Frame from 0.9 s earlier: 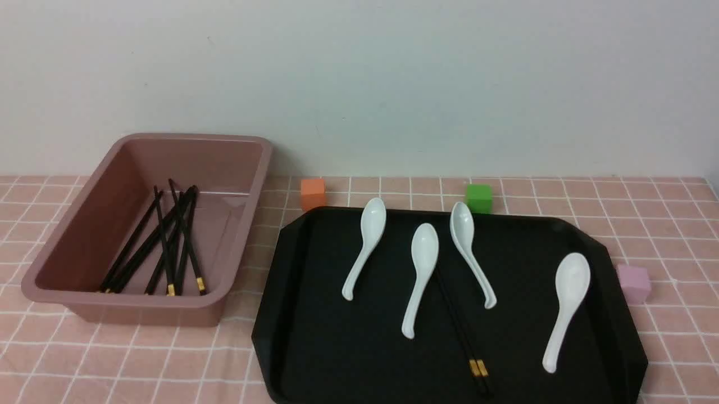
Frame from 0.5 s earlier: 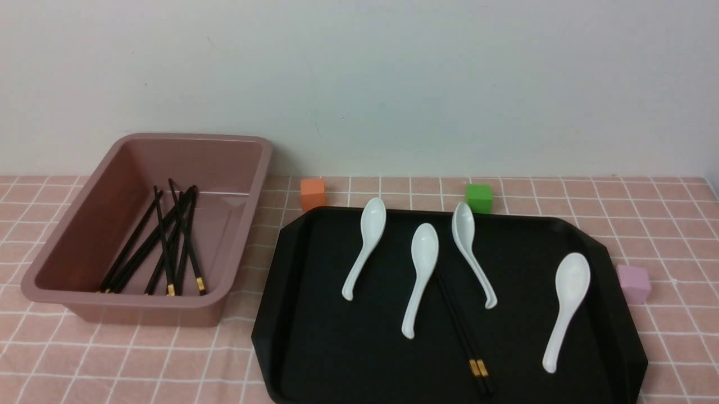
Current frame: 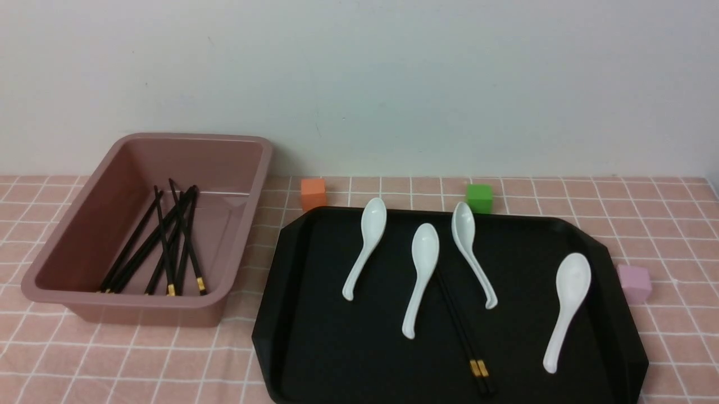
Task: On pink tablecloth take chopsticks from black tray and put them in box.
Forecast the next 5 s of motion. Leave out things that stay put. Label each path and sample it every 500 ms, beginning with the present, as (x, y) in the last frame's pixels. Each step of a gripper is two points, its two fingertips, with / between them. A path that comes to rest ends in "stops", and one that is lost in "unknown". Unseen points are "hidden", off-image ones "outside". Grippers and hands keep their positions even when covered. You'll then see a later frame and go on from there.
pair of black chopsticks with gold bands: (461, 325) (461, 325) (461, 325) (461, 325) (461, 325) (461, 325) (464, 329) (456, 272) (332, 201) (165, 172) (195, 237)
robot's right gripper: outside outside outside (567, 376)/(570, 375) (472, 362)/(506, 351) (461, 355)/(494, 346) (470, 357)/(482, 353) (496, 333)/(510, 330) (269, 219)/(283, 213) (183, 209)/(197, 203) (194, 189)/(243, 170)

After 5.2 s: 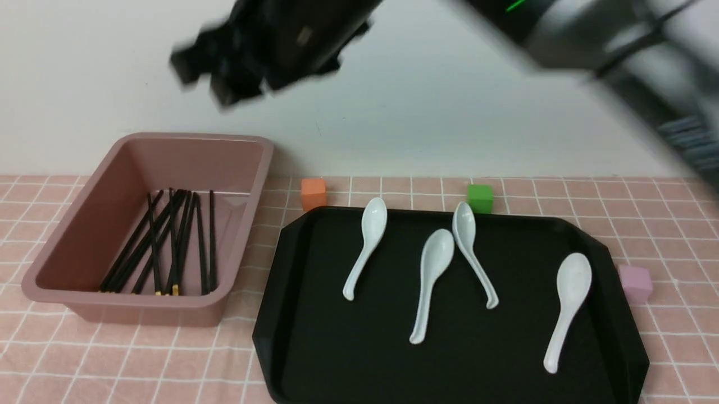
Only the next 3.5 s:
robot's right gripper: (217, 92)/(264, 79) (448, 122)/(448, 122) (523, 152)/(523, 152) (717, 350)/(718, 350) outside outside stops

